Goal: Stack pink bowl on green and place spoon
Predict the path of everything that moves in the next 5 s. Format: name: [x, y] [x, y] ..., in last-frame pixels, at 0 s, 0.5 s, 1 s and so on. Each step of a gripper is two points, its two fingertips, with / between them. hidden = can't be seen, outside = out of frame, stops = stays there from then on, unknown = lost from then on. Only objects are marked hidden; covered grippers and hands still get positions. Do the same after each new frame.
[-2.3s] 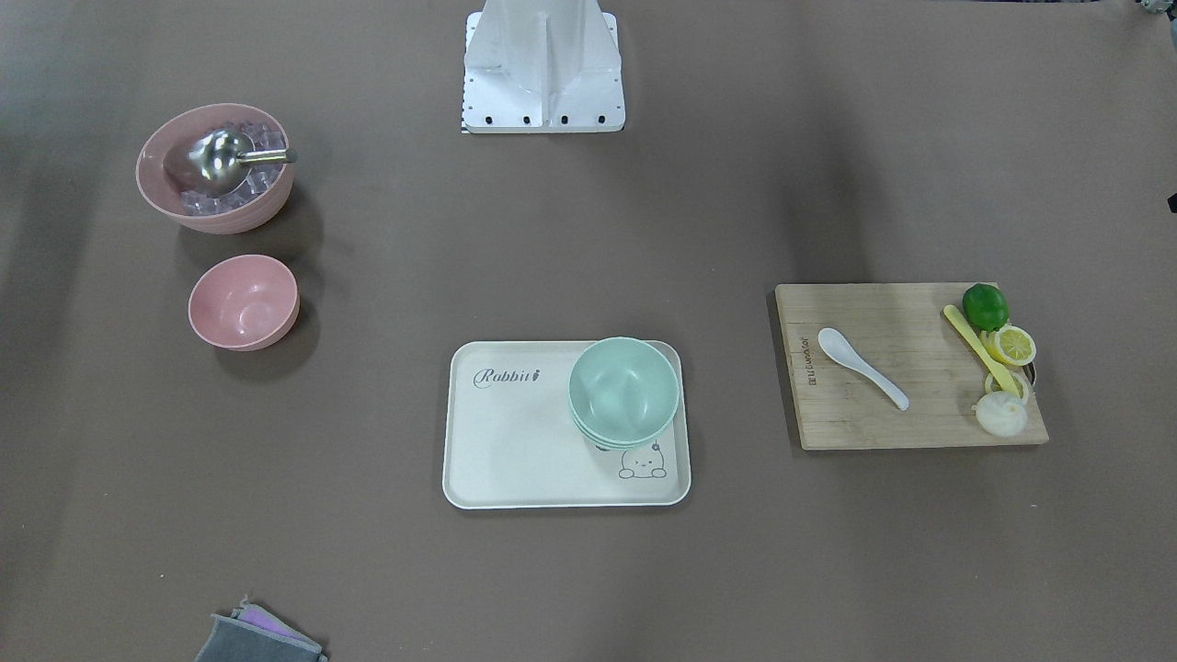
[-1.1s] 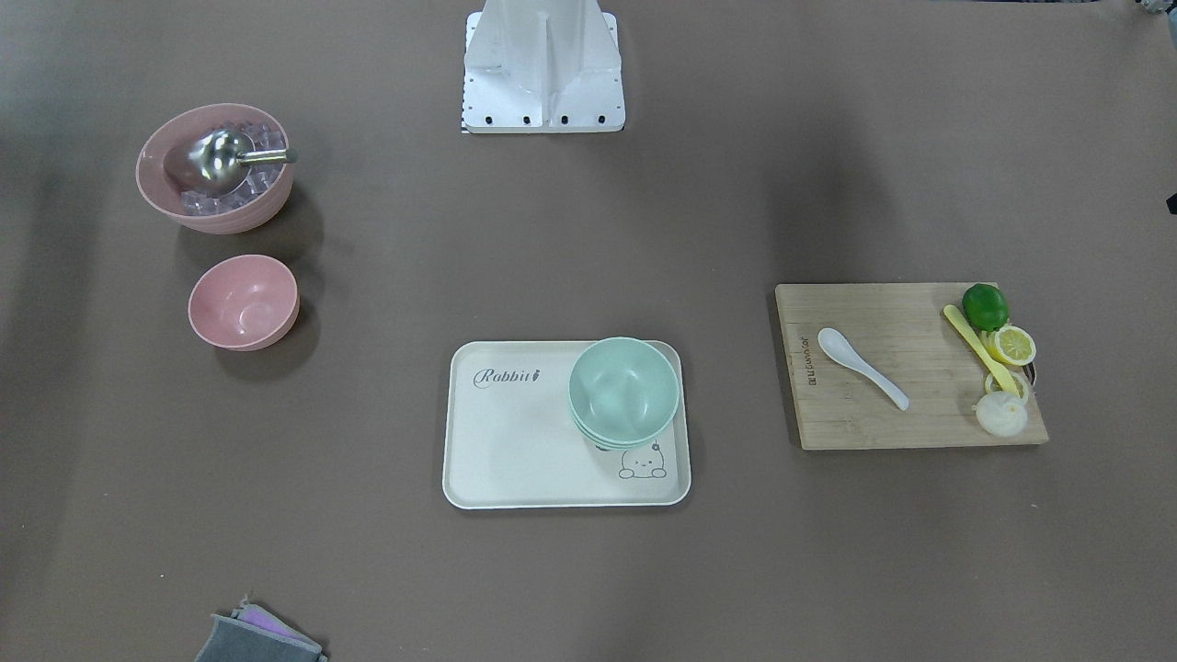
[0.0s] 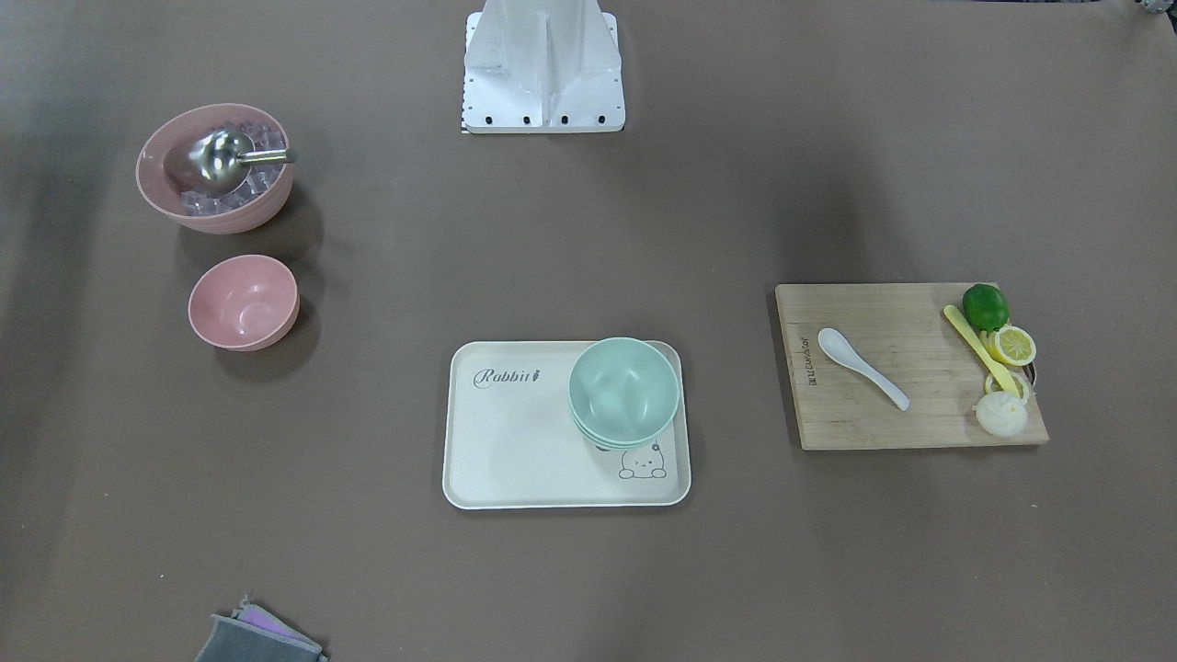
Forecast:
small pink bowl: [243, 302] [243, 302] [243, 302] [243, 302] [244, 302] [246, 302] [275, 320] [308, 340] [476, 363] [580, 377] [632, 384]
robot's right gripper: outside [74, 274]/outside [185, 303]/[112, 324] [219, 315]/[155, 332] [210, 320]/[172, 330] [203, 322]/[193, 325] [204, 330]/[201, 331] [281, 366]/[278, 366] [428, 383]/[425, 384] [548, 388]/[544, 388] [580, 387]/[576, 387]

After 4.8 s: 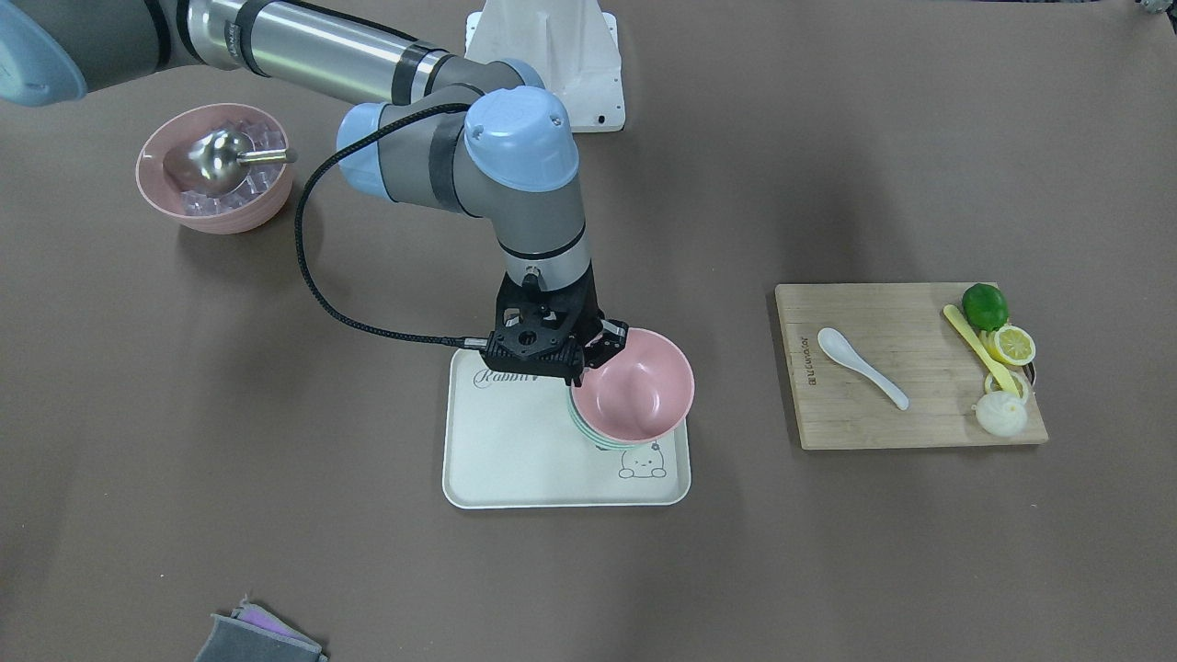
robot's left gripper: outside outside outside outside outside outside [1151, 322]/[1081, 310] [1047, 356]/[985, 362] [982, 364]/[931, 388] [902, 357]/[855, 386] [875, 362]/[839, 384]
robot's right gripper: [577, 388]/[573, 387] [579, 386]/[576, 385] [576, 386]/[573, 385] [571, 388]/[568, 388] [572, 400]/[553, 398] [561, 410]/[489, 407] [379, 416]/[300, 425] [170, 420]/[80, 439] outside outside outside

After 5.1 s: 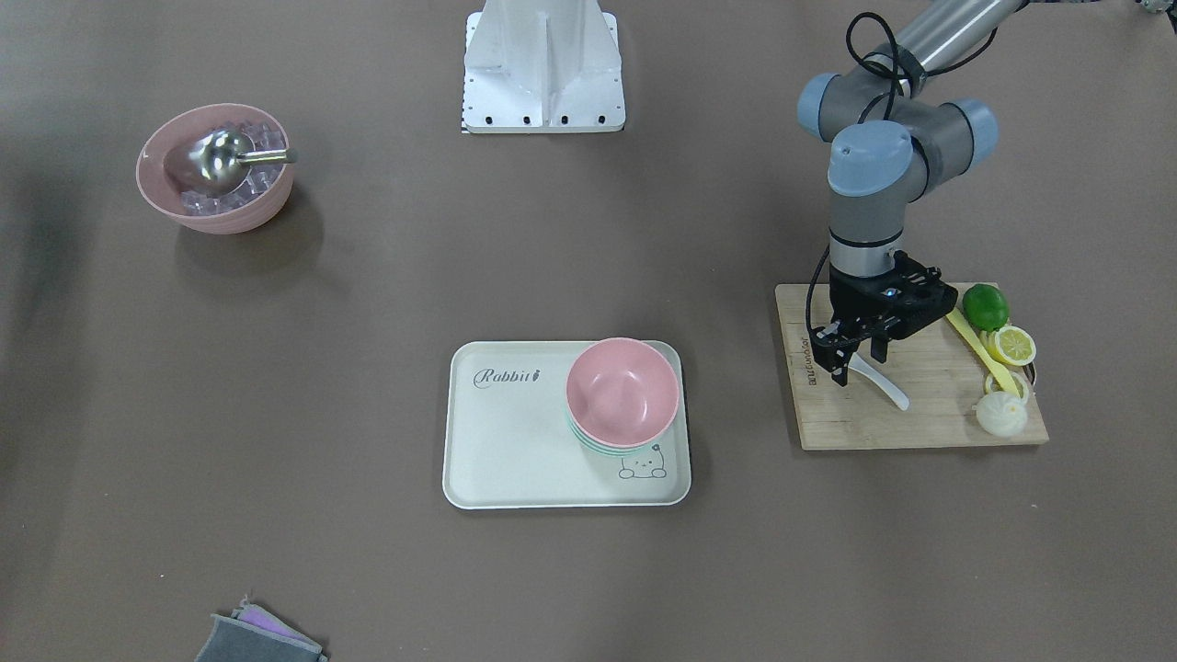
white soup spoon: [861, 366] [860, 367] [859, 368] [807, 386] [737, 411] [676, 431] [659, 425] [642, 418] [631, 414] stops
robot's left gripper: [879, 361]/[843, 383] [886, 362]/[855, 380] [866, 373]/[862, 375] [809, 382]/[805, 384] [724, 399]/[720, 401] [669, 438]/[665, 441] [656, 421]/[645, 428] [717, 347]/[647, 364] [919, 342]/[835, 336] outside/[1113, 315] outside

